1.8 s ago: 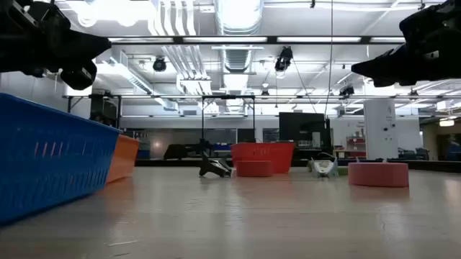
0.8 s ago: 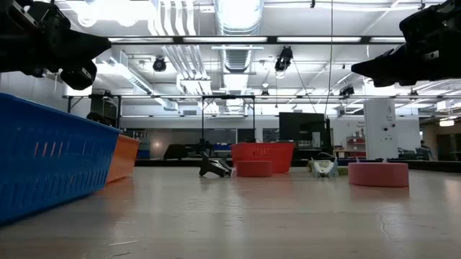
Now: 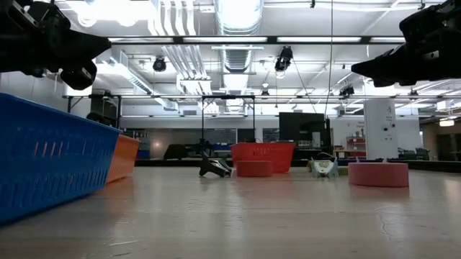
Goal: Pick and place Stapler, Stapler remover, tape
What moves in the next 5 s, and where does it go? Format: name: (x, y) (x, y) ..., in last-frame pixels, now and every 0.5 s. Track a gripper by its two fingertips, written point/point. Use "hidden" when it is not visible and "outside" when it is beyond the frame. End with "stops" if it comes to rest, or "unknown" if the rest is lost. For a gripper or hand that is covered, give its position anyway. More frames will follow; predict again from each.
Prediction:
blue tape roll: hidden hidden hidden hidden hidden hidden hidden hidden (343, 157) (311, 137) (273, 122)
robot's right gripper: (352, 71)/(352, 71) (351, 67)/(351, 67) (348, 68)/(348, 68) (348, 105)/(348, 106) (349, 124)/(355, 132) (351, 139)/(361, 146) (351, 151)/(361, 154) (356, 163)/(364, 164) (355, 161)/(356, 161) (315, 123)/(316, 124) (271, 118)/(272, 119)

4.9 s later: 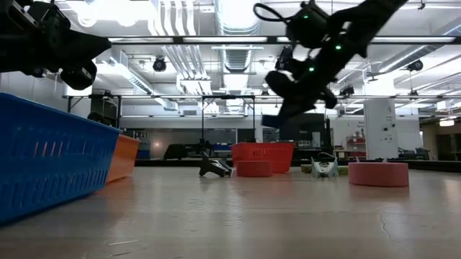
red tape roll: (378, 174) (378, 174) (378, 174) (378, 174) (378, 174) (378, 174) (378, 174) (378, 174) (379, 174) (376, 170) (342, 151)
robot's right gripper: (278, 118)/(279, 118) (259, 128)/(260, 128) (260, 141)/(262, 141) (258, 140)/(264, 141) (260, 117)/(265, 118) (258, 105)/(262, 107) (310, 129)/(313, 130) (359, 138)/(363, 139) (383, 159)/(391, 159) (380, 174)/(385, 174) (338, 147)/(341, 147)

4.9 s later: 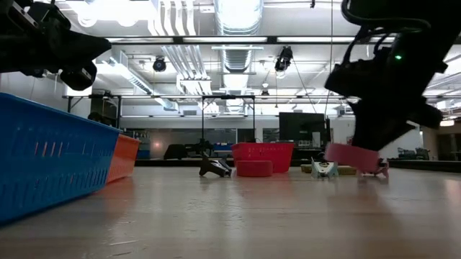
red tape roll: (352, 157) (303, 130) (264, 112) (261, 133) (259, 143) hidden hidden hidden hidden hidden hidden
robot's right gripper: (352, 157)/(355, 157) (295, 123)/(298, 123) (269, 112)/(272, 113) (263, 134)/(265, 134) (265, 144)/(268, 145) (263, 144)/(270, 144) (242, 127)/(254, 128) (225, 106)/(237, 109) (236, 129)/(242, 130) (252, 150)/(258, 148) (251, 153)/(255, 152)

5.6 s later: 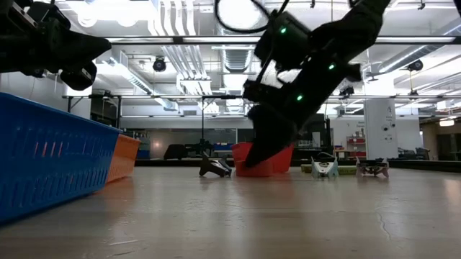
red tape roll: (254, 168) (247, 167) (240, 130) hidden hidden hidden hidden hidden hidden hidden hidden
robot's right gripper: (246, 171)/(250, 169) (239, 173)/(241, 171) (223, 121)/(224, 121) (244, 130)/(246, 130) (254, 145)/(257, 146) (254, 152)/(258, 152) (247, 145)/(256, 147) (237, 129)/(244, 131) (212, 107)/(217, 109) (243, 109)/(243, 109) (296, 101)/(296, 101)

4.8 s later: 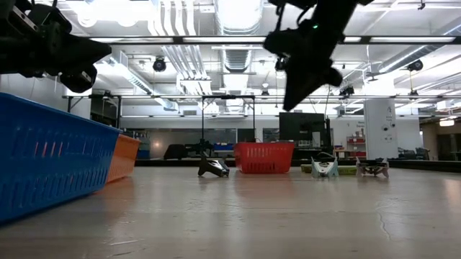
pink staple remover: (372, 168) (372, 168) (372, 168) (372, 168) (372, 168) (372, 168) (366, 167) (364, 167) (364, 167) (363, 167) (340, 148)
robot's right gripper: (288, 108)/(288, 108) (308, 87)/(308, 87) (326, 89)/(326, 89) (331, 125)/(334, 127) (359, 128)/(379, 135) (380, 155)/(397, 158) (383, 164)/(394, 165) (379, 163)/(389, 165) (373, 162)/(383, 163) (376, 162)/(378, 162) (344, 146)/(344, 146)

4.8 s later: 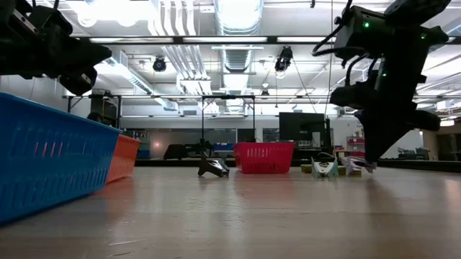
pink staple remover: (359, 165) (318, 129) (281, 90) (259, 62) (246, 43) (242, 36) (242, 34) (241, 26) (241, 16) (241, 7) (241, 7)
mint green staple remover: (324, 168) (311, 168) (307, 168) stops
robot's left gripper: (106, 50)/(104, 49) (106, 50)/(104, 49) (106, 50)/(104, 49) (109, 45)/(108, 43) outside outside (141, 21)/(141, 19) (155, 18)/(154, 14) (199, 1)/outside outside outside
robot's right gripper: (370, 160)/(370, 160) (323, 125)/(323, 125) (288, 87)/(288, 88) (264, 62)/(264, 62) (255, 48)/(255, 48) (253, 43)/(253, 43) (254, 44)/(254, 44) (251, 31)/(251, 31) (249, 17)/(249, 17) stops

